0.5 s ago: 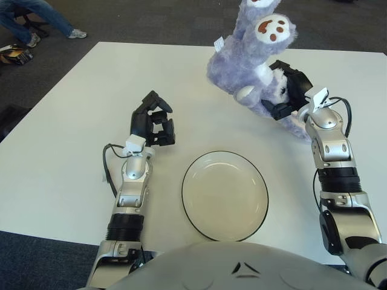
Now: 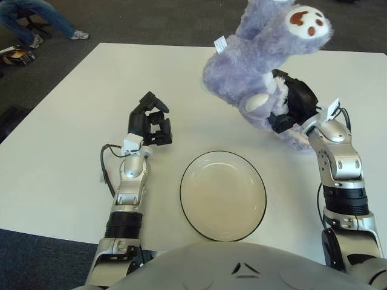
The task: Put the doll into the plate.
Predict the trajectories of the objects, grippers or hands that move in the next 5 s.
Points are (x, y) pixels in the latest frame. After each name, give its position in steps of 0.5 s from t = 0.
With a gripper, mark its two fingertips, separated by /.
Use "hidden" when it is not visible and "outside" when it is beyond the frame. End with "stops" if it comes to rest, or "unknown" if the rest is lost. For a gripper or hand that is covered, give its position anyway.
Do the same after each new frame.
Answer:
purple plush bunny: (263, 71) (267, 91) (271, 111) (275, 136) (266, 176) (253, 187) (250, 190) (249, 192) (249, 193) (252, 193) (232, 184)
right gripper: (269, 115)/(270, 73) (279, 135)/(272, 96) (289, 154)/(275, 119) (285, 169)/(260, 116) (285, 184)/(256, 142) (283, 191)/(250, 148) (281, 192)/(247, 151) (279, 192)/(245, 150) (277, 191)/(244, 147) (276, 190)/(244, 146) (266, 193)/(234, 149)

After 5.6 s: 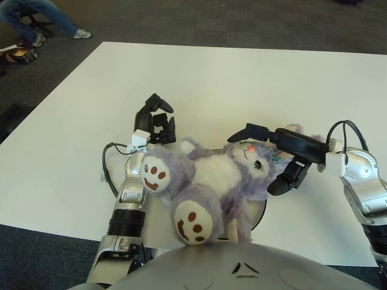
left gripper: (173, 117)/(173, 112) (174, 117)/(173, 112) (174, 117)/(174, 112) (173, 116)/(173, 111) (172, 116)/(172, 111) (169, 115)/(169, 110) (168, 115)/(168, 109) (166, 115)/(167, 109) stops
right gripper: (268, 191)/(227, 141) (272, 188)/(227, 133) (279, 179)/(235, 124) (279, 150)/(256, 98) (280, 121)/(277, 72) (276, 102)/(281, 73) (275, 97)/(276, 90) (277, 103)/(276, 101) (282, 105)/(282, 101) stops

